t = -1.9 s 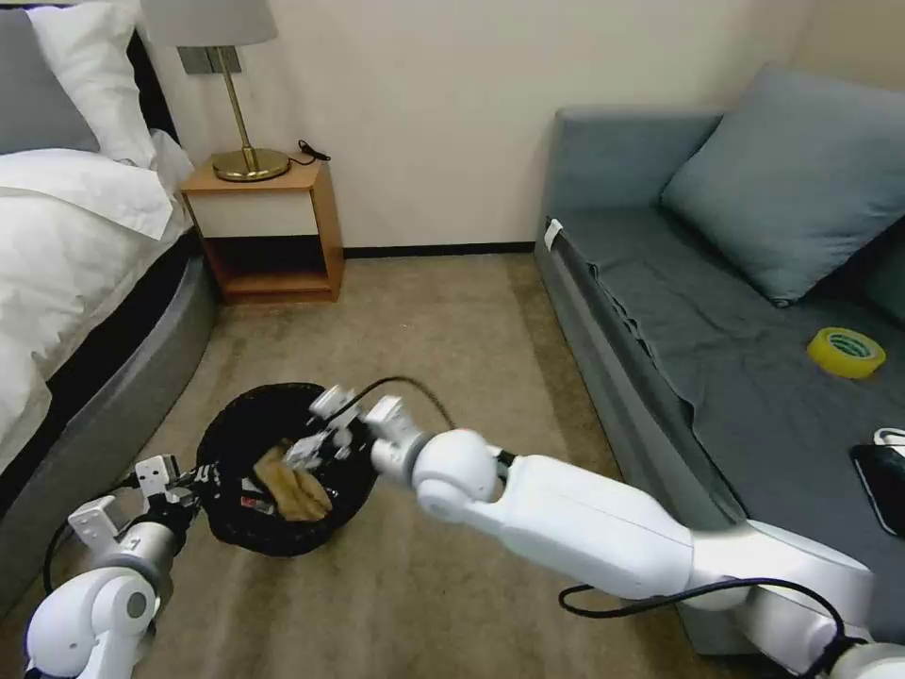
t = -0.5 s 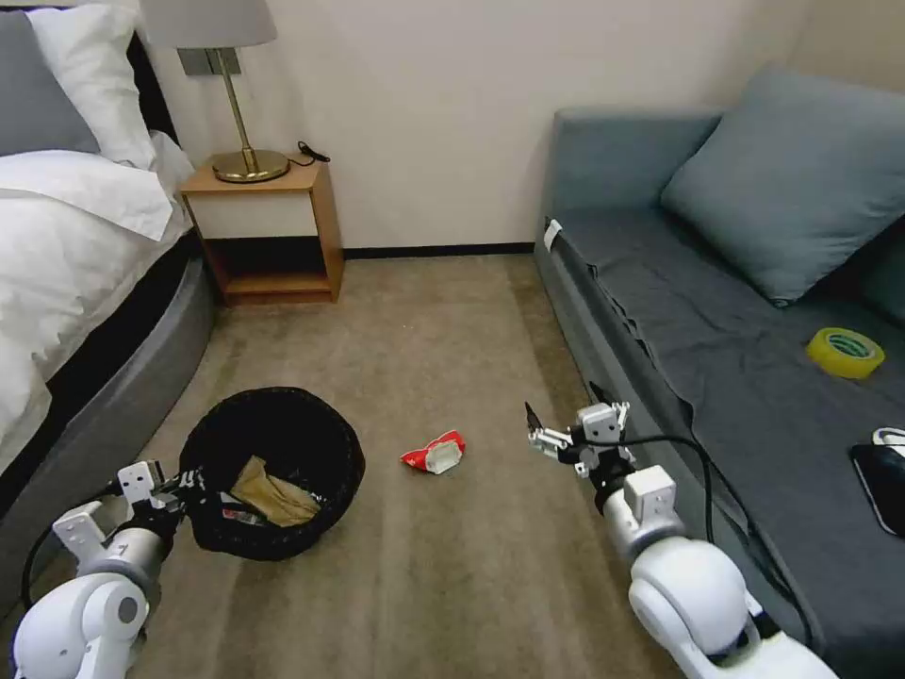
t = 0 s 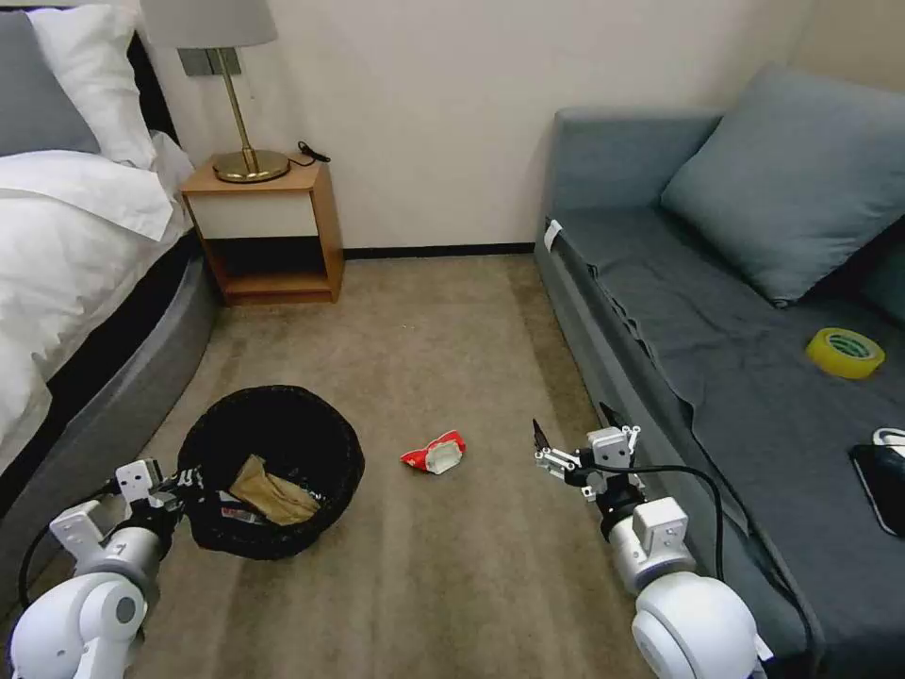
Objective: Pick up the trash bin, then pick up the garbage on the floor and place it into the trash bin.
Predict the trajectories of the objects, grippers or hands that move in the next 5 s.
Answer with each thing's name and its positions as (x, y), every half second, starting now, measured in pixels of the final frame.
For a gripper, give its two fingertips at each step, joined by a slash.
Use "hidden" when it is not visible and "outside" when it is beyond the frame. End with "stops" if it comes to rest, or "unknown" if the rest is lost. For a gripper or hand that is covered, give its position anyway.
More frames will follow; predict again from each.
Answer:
trash bin with black liner: (270, 472) (270, 471) (268, 471) (267, 471) (267, 469) (262, 468) (259, 468) (251, 471) (244, 473) (235, 474) (229, 472)
red and white wrapper: (434, 453) (434, 453) (434, 458) (434, 465) (433, 478) (433, 494) (431, 510) stops
robot's left gripper: (200, 460)/(202, 460) (198, 460)/(200, 459) (196, 462)/(198, 462) (194, 462)/(196, 461) (197, 460)/(199, 459) (190, 458)/(192, 457) (187, 460)/(189, 459) (177, 465)/(180, 463) (169, 470)/(171, 469) (161, 471)/(163, 470) (154, 467)/(157, 466)
robot's right gripper: (604, 409)/(538, 426) (601, 414)/(535, 432) (597, 414)/(532, 433) (590, 413)/(526, 433) (587, 412)/(524, 433) (579, 412)/(518, 435) (562, 412)/(504, 437) (526, 392)/(474, 418) (452, 412)/(403, 433) (436, 482)/(386, 484) (444, 501)/(396, 496)

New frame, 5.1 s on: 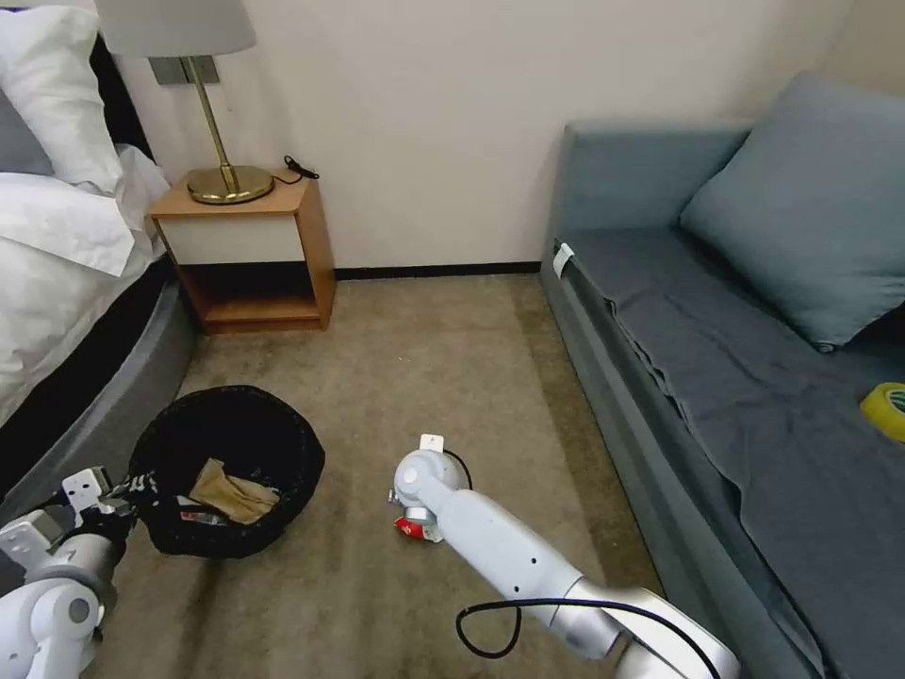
trash bin with black liner: (228, 471) (230, 473) (230, 474) (227, 476) (226, 477) (238, 476) (251, 474) (254, 472) (257, 473) (259, 476) (269, 481)
red and white wrapper: (431, 516) (431, 516) (431, 518) (429, 523) (429, 512) (442, 443) (374, 348) (286, 366) (274, 418) (280, 472) (294, 495)
robot's left gripper: (153, 467)/(155, 466) (158, 467)/(160, 466) (160, 469)/(162, 468) (154, 472)/(156, 471) (148, 472)/(150, 471) (158, 471)/(161, 470) (179, 466)/(181, 465) (183, 462)/(185, 461) (183, 466)/(185, 465) (189, 467)/(192, 466) (193, 471)/(195, 470)
robot's right gripper: (450, 507)/(403, 501) (472, 513)/(426, 507) (464, 515)/(429, 512) (446, 516)/(434, 515) (442, 504)/(441, 504) (457, 448)/(457, 448) (406, 340)/(406, 340) (298, 345)/(298, 345) (280, 420)/(280, 420) (279, 454)/(268, 462) (328, 396)/(282, 424)

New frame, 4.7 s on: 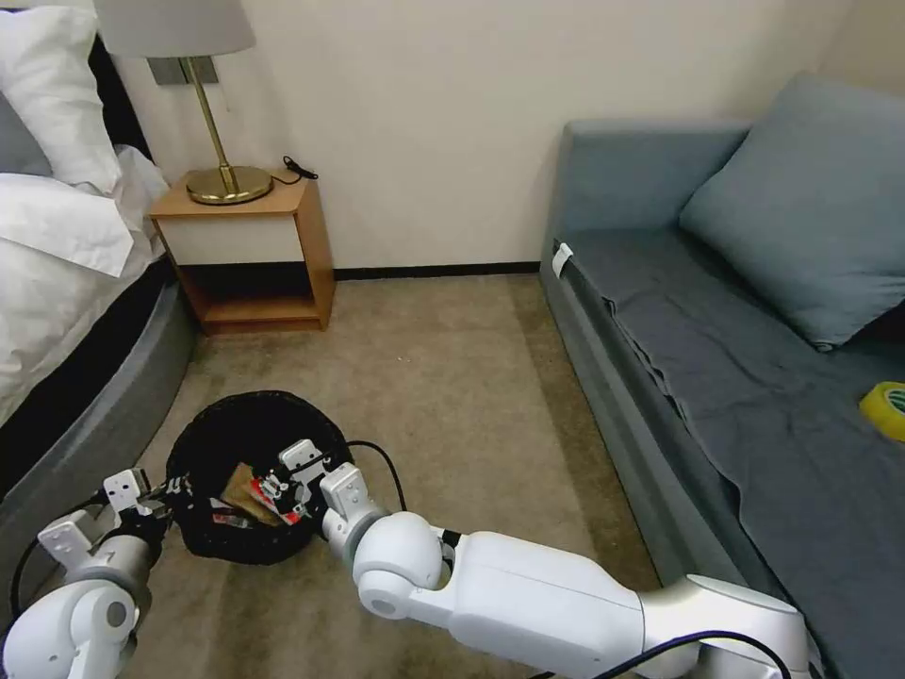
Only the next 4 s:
trash bin with black liner: (260, 477) (275, 484) (289, 491) (304, 498) (296, 496) (300, 491) stops
red and white wrapper: (283, 494) (301, 497) (319, 499) (337, 502) (328, 495) stops
robot's left gripper: (188, 469)/(191, 468) (205, 475)/(207, 474) (228, 493)/(230, 492) (236, 499)/(238, 498) (227, 516)/(249, 500) (182, 485)/(239, 462) (176, 451)/(245, 438) (204, 458)/(275, 447) (262, 464)/(329, 457)
robot's right gripper: (286, 450)/(261, 466) (376, 353)/(320, 384) (539, 321)/(479, 342) (621, 344)/(552, 358) (638, 365)/(567, 375) (648, 376)/(575, 384) (663, 403)/(587, 405) (684, 428)/(604, 427) (691, 427)/(609, 426)

